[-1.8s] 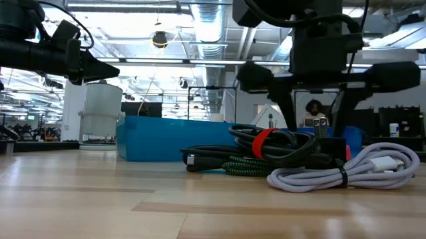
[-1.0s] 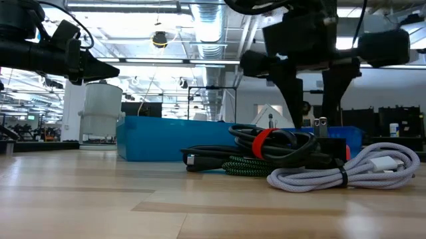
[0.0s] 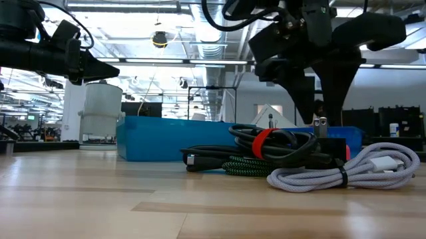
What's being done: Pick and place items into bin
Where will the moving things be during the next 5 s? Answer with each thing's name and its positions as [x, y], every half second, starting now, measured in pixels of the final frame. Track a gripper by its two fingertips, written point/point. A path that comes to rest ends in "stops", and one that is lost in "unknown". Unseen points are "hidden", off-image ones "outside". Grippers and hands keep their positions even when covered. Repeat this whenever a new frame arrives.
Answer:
pink charger block: [331, 153] [331, 153] [332, 154] [334, 154] [339, 155] [339, 150] [332, 126] [321, 105] [316, 105] [317, 106] hidden
robot's right gripper: [331, 122]/[310, 124] [339, 131]/[319, 132] [341, 134]/[320, 134] [339, 146]/[317, 145] [344, 158]/[321, 158] [344, 153]/[324, 154] [337, 124]/[318, 128] [322, 103]/[310, 104] [317, 106]/[308, 107] stops

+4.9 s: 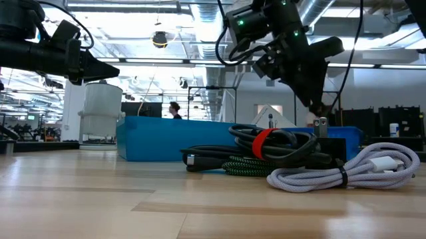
robot's right gripper: [318, 106]/[309, 107] [312, 62]/[304, 66] [319, 20]/[310, 31] [311, 55]/[304, 62] [312, 79]/[305, 85] [322, 74]/[315, 80] [326, 102]/[319, 104] [315, 88]/[310, 92] [319, 83]/[314, 92] [319, 104]/[315, 110] [327, 87]/[311, 98]

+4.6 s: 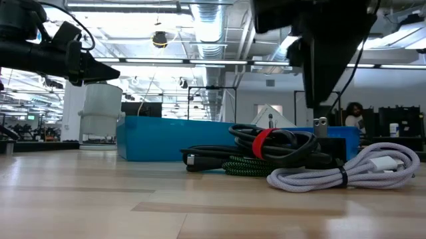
black wall charger: [329, 150] [329, 150] [330, 150] [331, 150] [332, 150] [334, 150] [335, 151] [335, 151] [335, 151] [337, 151] [337, 123]
robot's right gripper: [319, 102]/[313, 109] [327, 87]/[311, 98] [329, 85]/[309, 99] [332, 119]/[313, 126] [329, 113]/[308, 122] [330, 115]/[307, 124] [335, 130]/[311, 135] [333, 135]/[309, 140] [340, 152]/[315, 154] [337, 150]/[321, 152] [337, 117]/[323, 121]

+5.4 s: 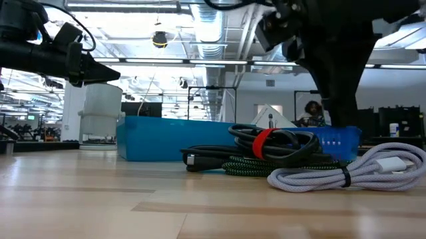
black wall charger: [339, 108] [328, 116] hidden hidden hidden hidden hidden hidden hidden hidden hidden
robot's right gripper: [342, 107]/[332, 107] [326, 104]/[318, 100] [317, 108]/[308, 103] [304, 110]/[303, 105] [287, 107]/[298, 106] [292, 106]/[305, 105] [274, 103]/[288, 105] [192, 72]/[205, 80] [157, 55]/[168, 65] [181, 72]/[195, 82] [230, 82]/[248, 90]

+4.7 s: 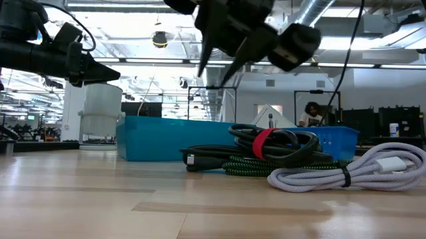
black cable with red strap: [276, 145] [276, 145] [276, 145] [276, 145] [276, 145] [276, 145] [276, 145] [273, 147] [268, 150] [256, 144] [217, 103]
black cable with silver plug: [244, 159] [244, 159] [244, 159] [244, 159] [244, 159] [244, 159] [244, 159] [240, 160] [235, 161] [231, 162] [230, 161]
robot's right gripper: [200, 75]/[216, 84] [245, 87]/[262, 94] [250, 91]/[265, 98] [254, 105]/[277, 115] [244, 112]/[268, 123] [246, 123]/[270, 133] [247, 124]/[268, 133] [247, 125]/[264, 132] [248, 156]/[253, 158] [228, 129]/[228, 129] [180, 54]/[180, 55]

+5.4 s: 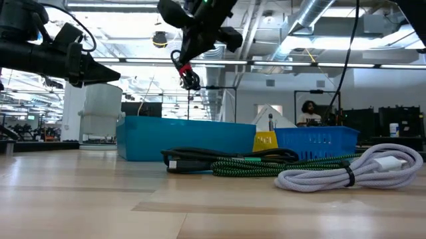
black cable with red strap: [186, 71] [182, 127] hidden hidden hidden hidden hidden hidden hidden hidden hidden
lavender braided cable: [350, 171] [350, 171] [350, 171] [350, 171] [353, 169] [355, 166] [354, 166] [351, 165] [323, 127] [260, 86] [196, 66]
robot's right gripper: [182, 59]/[184, 59] [178, 59]/[184, 62] [217, 70]/[222, 74] [287, 65]/[287, 71] [326, 144]/[318, 146] [361, 216]/[349, 209] [343, 140]/[336, 138] [323, 187]/[316, 180] [335, 190]/[335, 189] [205, 52]/[205, 52] [188, 65]/[189, 65]

